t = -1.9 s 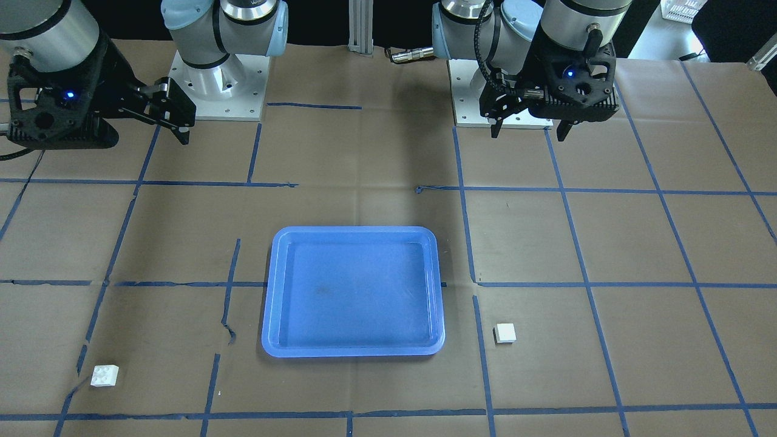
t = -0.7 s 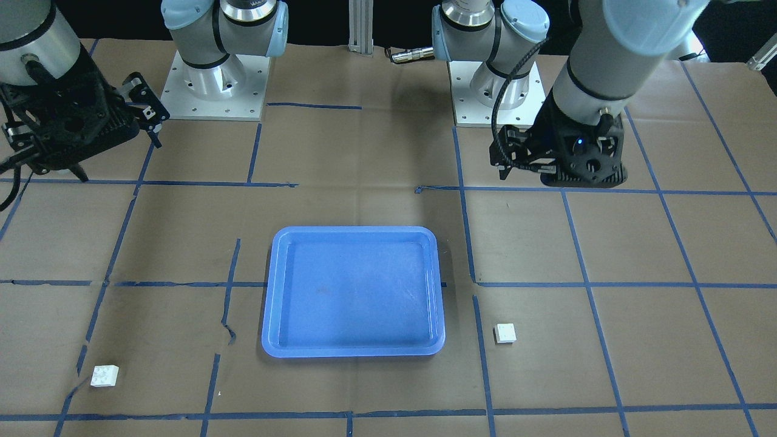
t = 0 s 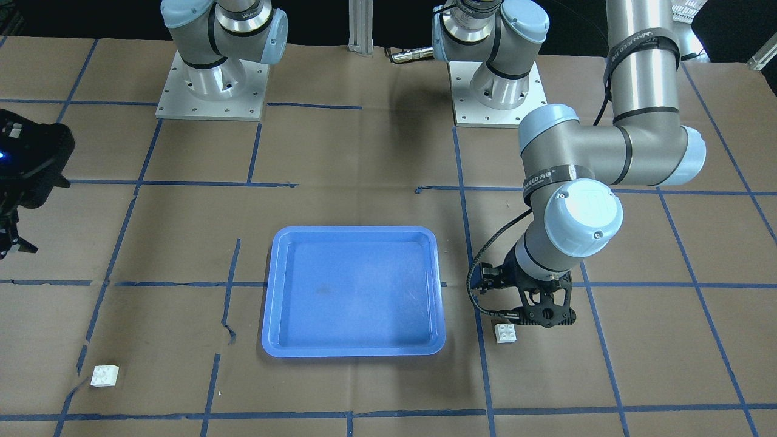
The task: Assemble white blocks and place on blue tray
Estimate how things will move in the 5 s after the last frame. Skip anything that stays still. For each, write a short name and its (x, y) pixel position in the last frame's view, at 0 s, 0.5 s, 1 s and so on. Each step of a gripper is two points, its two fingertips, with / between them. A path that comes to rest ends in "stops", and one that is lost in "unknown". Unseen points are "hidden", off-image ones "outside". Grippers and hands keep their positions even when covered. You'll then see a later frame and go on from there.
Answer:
white block: (505, 333) (505, 333) (505, 334) (505, 335) hidden hidden (356, 277) (359, 278) stops
white block: (104, 375) (104, 375) (104, 375) (104, 375) (104, 375) (104, 375) (104, 375) (104, 375) (104, 375) (107, 368) (110, 360)
robot's left gripper: (532, 284)/(484, 284) (533, 328)/(488, 330) (522, 329)/(485, 331) (514, 333)/(497, 333) (479, 329)/(462, 323) (378, 290)/(367, 277) (358, 285)/(356, 270) (364, 286)/(363, 271) (365, 288)/(364, 269) (369, 278)/(367, 237) (396, 226)/(387, 181)
robot's right gripper: (66, 190)/(34, 248) (40, 242)/(12, 301) (55, 294)/(30, 350) (84, 336)/(61, 389) (99, 345)/(78, 396) (102, 343)/(83, 393) (103, 343)/(86, 394) (109, 344)/(95, 391) (112, 350)/(102, 388) (111, 361)/(105, 380) (99, 359)/(92, 380)

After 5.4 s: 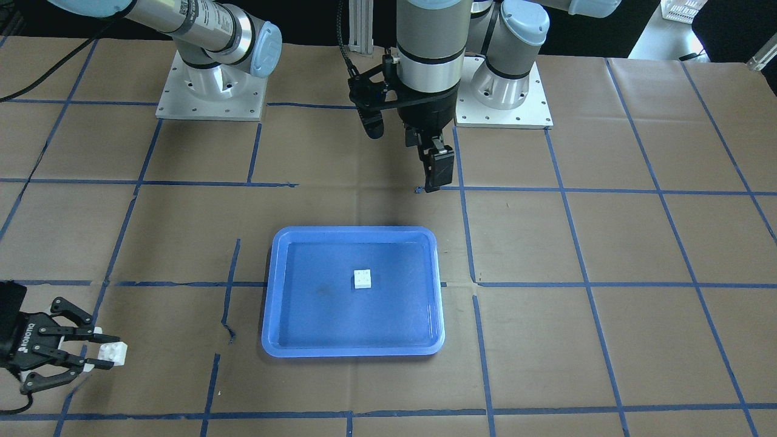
white block: (113, 353) (194, 332) (275, 311) (300, 299) (324, 287) (342, 278) (343, 277) (344, 277) stops
robot's left gripper: (431, 191)/(412, 149) (488, 183)/(435, 159) (502, 169)/(440, 168) (519, 133)/(459, 133) (532, 130)/(474, 129) (539, 129)/(480, 127) stops
robot's right gripper: (118, 344)/(113, 364) (199, 313)/(196, 333) (280, 301)/(278, 320) (331, 287)/(328, 303) (338, 275)/(336, 291) (347, 269)/(345, 284) (349, 269)/(347, 284) stops

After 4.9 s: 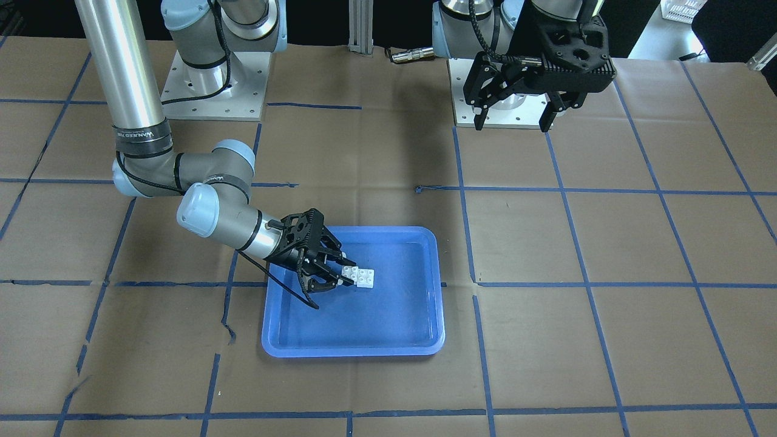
robot's right gripper: (354, 267)/(352, 282) (355, 267)/(353, 282) (354, 269)/(352, 284) (354, 269)/(352, 284) (354, 267)/(352, 285) (353, 259)/(348, 292) (353, 262)/(342, 303) (345, 273)/(326, 315) (317, 264)/(290, 304) (263, 247)/(219, 278) (217, 203)/(160, 212)

